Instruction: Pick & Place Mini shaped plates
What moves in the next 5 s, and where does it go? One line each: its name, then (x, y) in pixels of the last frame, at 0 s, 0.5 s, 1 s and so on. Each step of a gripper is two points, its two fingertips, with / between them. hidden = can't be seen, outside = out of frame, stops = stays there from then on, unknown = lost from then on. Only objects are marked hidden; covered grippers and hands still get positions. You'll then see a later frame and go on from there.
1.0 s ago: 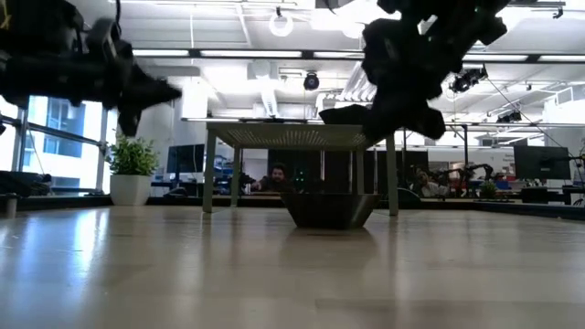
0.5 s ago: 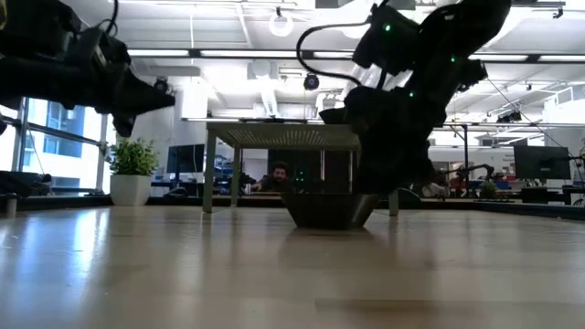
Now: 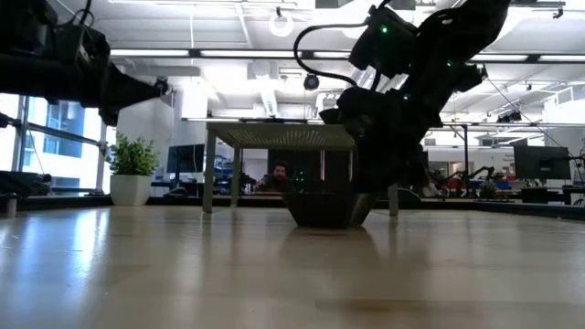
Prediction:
black hexagonal plate: (328, 209) (316, 142) (339, 62) (348, 103) (348, 114) stops
robot's right gripper: (352, 204)/(353, 205) (340, 153)/(340, 154) (351, 65)/(351, 65) (359, 105)/(359, 106) (358, 100)/(361, 104) (343, 59)/(343, 60) (402, 62)/(402, 62) (448, 70)/(448, 70) (444, 98)/(444, 98) (443, 103)/(443, 104) (443, 104)/(443, 104)

